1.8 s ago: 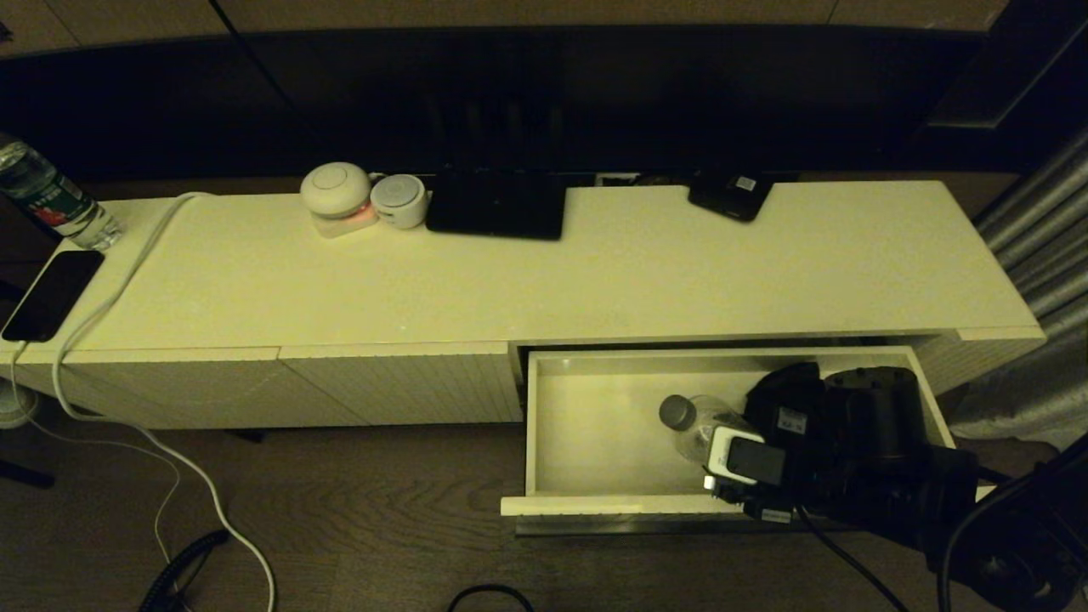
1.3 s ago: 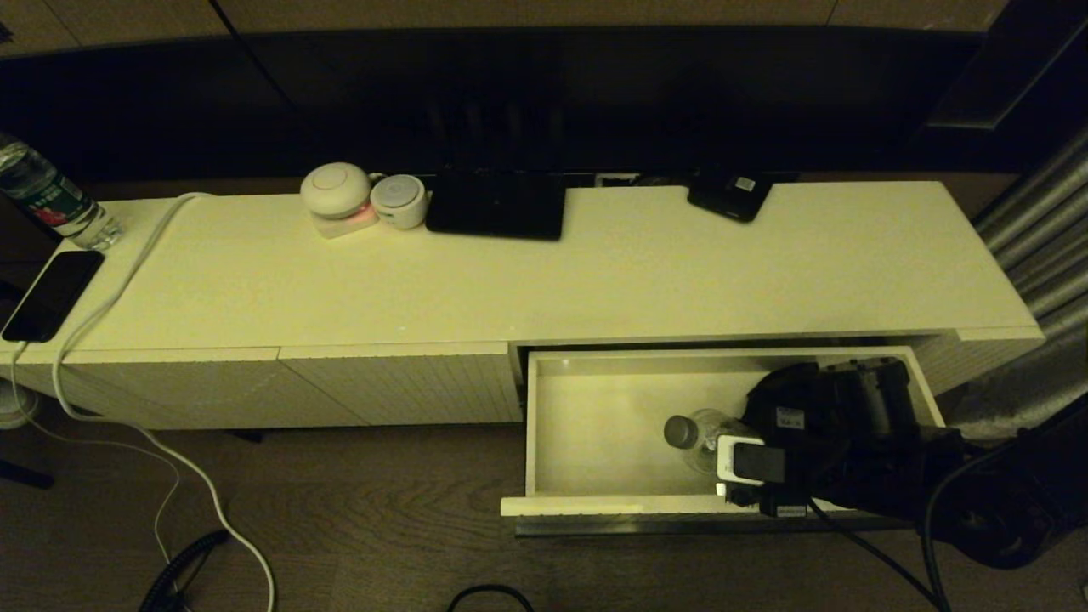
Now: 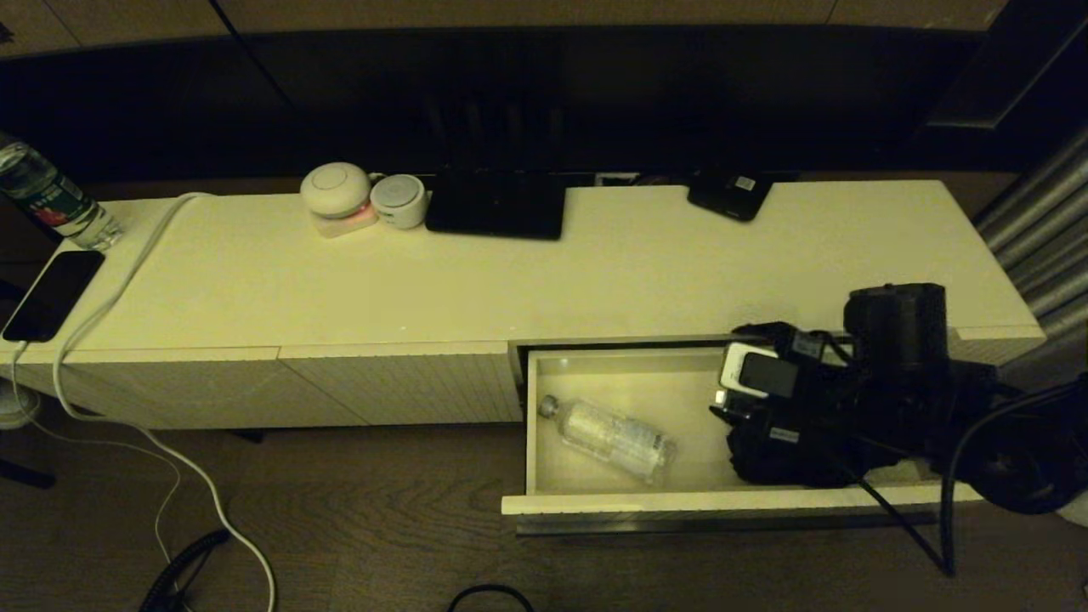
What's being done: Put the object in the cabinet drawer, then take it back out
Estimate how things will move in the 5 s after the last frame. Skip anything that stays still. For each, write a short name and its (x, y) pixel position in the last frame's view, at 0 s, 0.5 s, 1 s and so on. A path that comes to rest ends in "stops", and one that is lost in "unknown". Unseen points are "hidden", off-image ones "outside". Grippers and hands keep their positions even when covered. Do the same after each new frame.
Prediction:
robot's right gripper: (738, 381) (834, 368) (959, 513) outside outside (858, 574) (824, 574) (824, 597) (820, 586) (806, 563) (784, 537)

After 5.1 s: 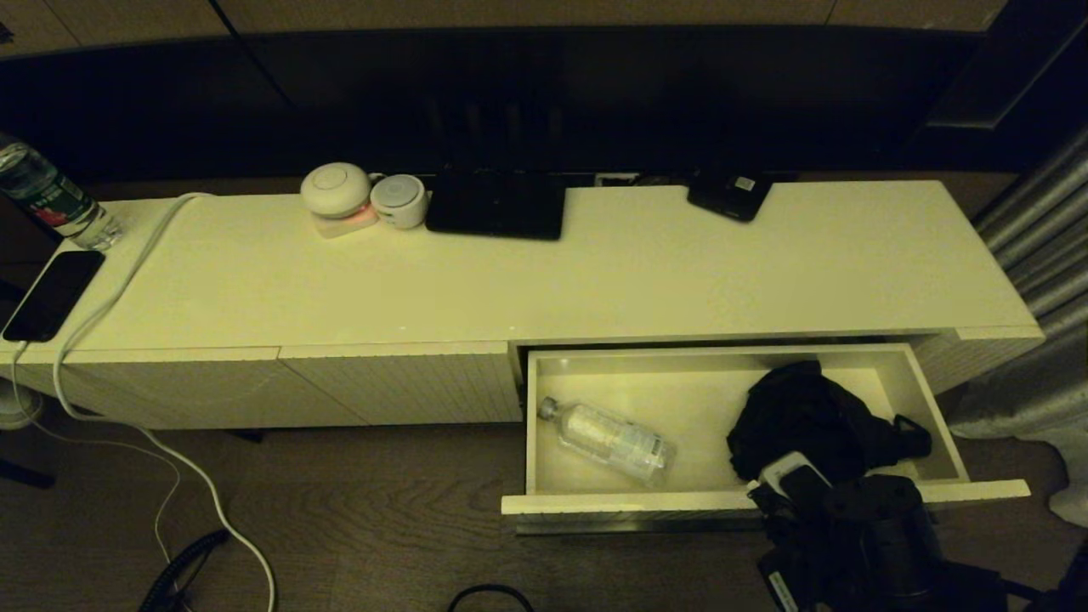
clear plastic bottle with gray cap: (609, 437) (607, 416) (610, 386) (609, 368) (607, 350) hidden hidden hidden hidden hidden hidden
black folded umbrella: (816, 427) (810, 408) (804, 388) (801, 370) (797, 352) hidden hidden hidden hidden hidden hidden
white cabinet drawer: (741, 439) (738, 420) (734, 401) (731, 387) (727, 373) (725, 363) (723, 357) stops
robot's right gripper: (782, 535) (763, 507) (753, 475) (741, 440) (731, 413) (726, 393) (722, 378) (721, 372) (746, 378) (819, 461) (798, 520)

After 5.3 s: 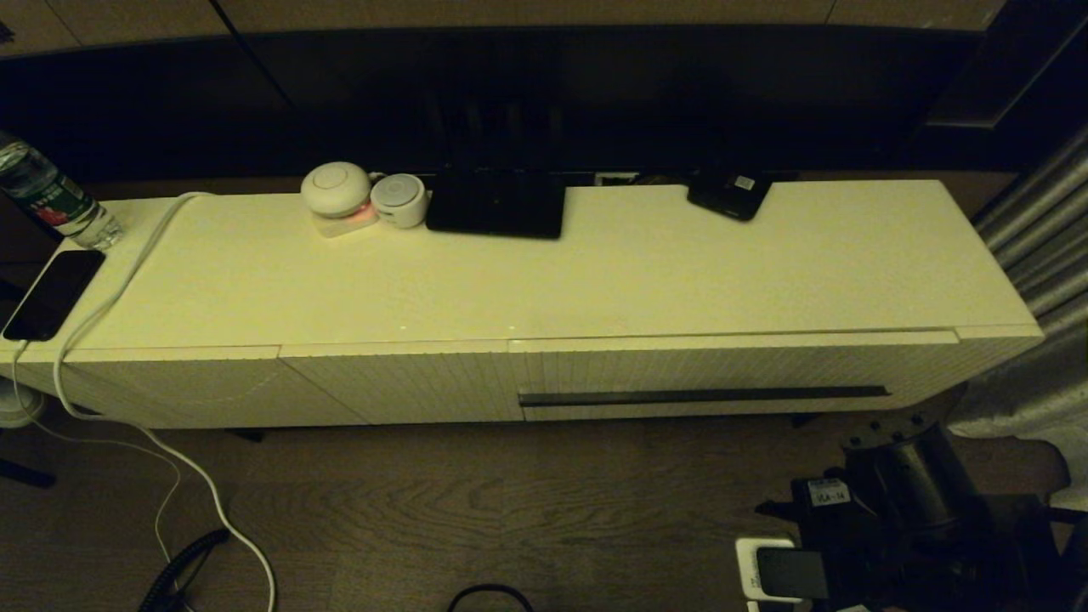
robot's right gripper: (780, 537) (787, 545) (764, 507) (752, 493) (751, 478) (742, 459) (735, 448) (734, 440) (727, 431) (721, 419) (723, 430)

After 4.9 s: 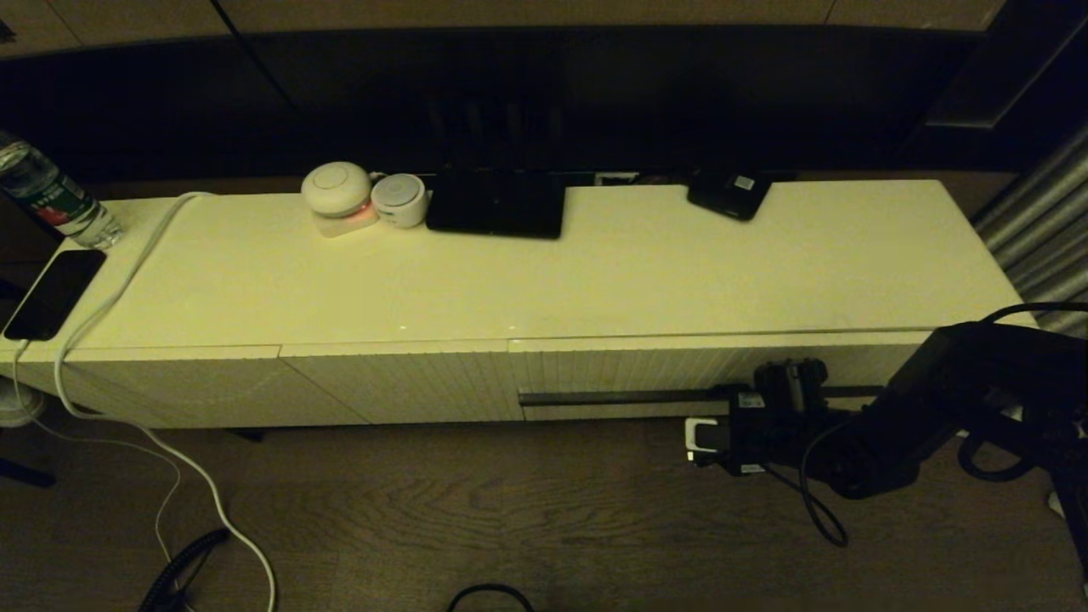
clear plastic bottle with gray cap: hidden hidden (617, 350) (616, 357) (614, 365) (614, 369) (612, 371) (609, 374) (612, 372) (613, 375) (612, 399)
black folded umbrella: hidden hidden (796, 362) (797, 366) (800, 371) (801, 374) (801, 374) (801, 374) (801, 374) (802, 378) (808, 402)
white cabinet drawer: (721, 350) (724, 364) (727, 377) (729, 383) (730, 388) (731, 391) (731, 391) (731, 391) (731, 391) (731, 395) (735, 414)
robot's right gripper: (722, 426) (729, 451) (741, 495) (747, 525) (758, 534) (828, 513) (870, 445) (825, 400) (794, 401) (796, 424) (809, 476)

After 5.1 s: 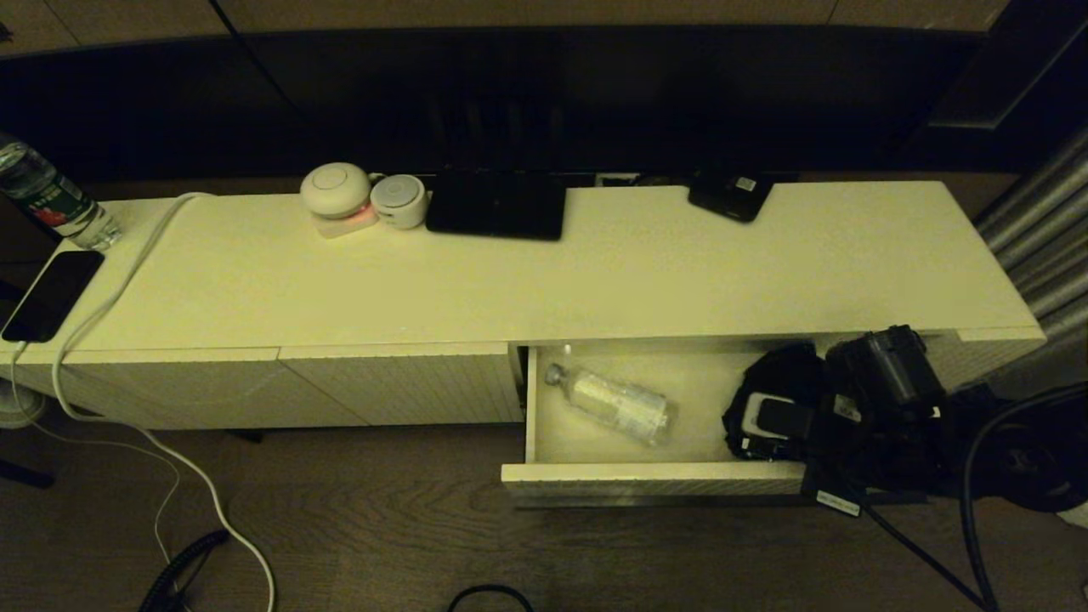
clear plastic bottle with gray cap: (612, 403) (609, 441) (613, 441) (612, 442) (609, 442) (610, 442) (610, 442) (610, 442) (610, 441) stops
black folded umbrella: (809, 406) (817, 430) (816, 429) (816, 428) (816, 428) (816, 428) (816, 428) (816, 428) (816, 428) (814, 423) (812, 419)
white cabinet drawer: (736, 417) (742, 442) (741, 441) (741, 440) (741, 440) (741, 440) (741, 440) (741, 440) (741, 440) stops
robot's right gripper: (811, 482) (826, 520) (821, 464) (877, 403) (904, 431) (895, 436) (884, 443) (858, 441) (843, 425) stops

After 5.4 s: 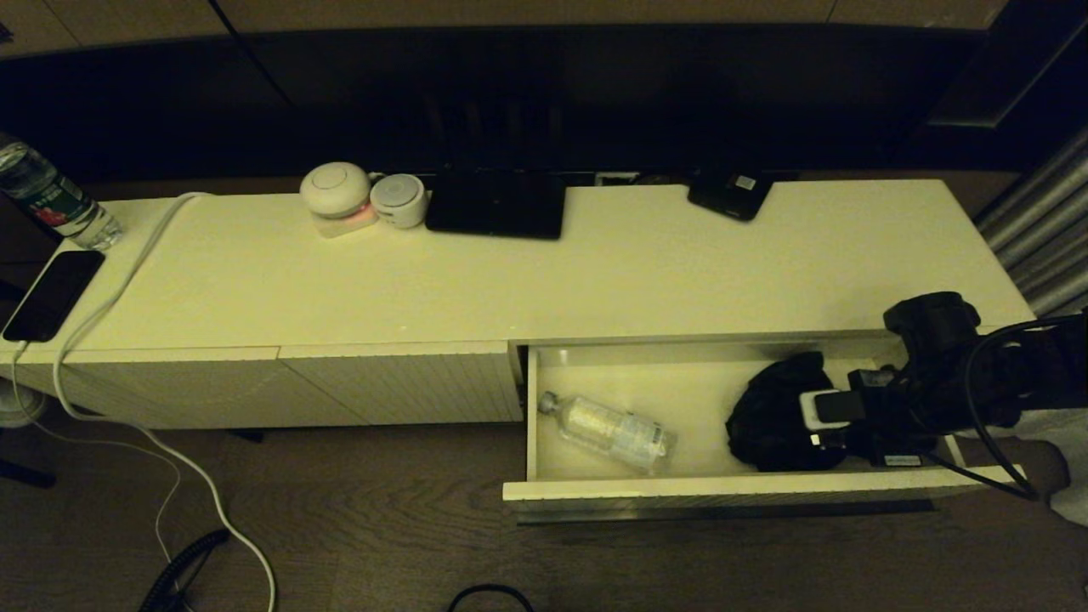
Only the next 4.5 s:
black folded umbrella: (811, 415) (827, 404) (855, 352) (866, 261) (838, 244) (830, 258) stops
robot's right gripper: (848, 429) (874, 408) (926, 353) (950, 253) (892, 253) (873, 271) (875, 268) (858, 339) (811, 393) (755, 393)

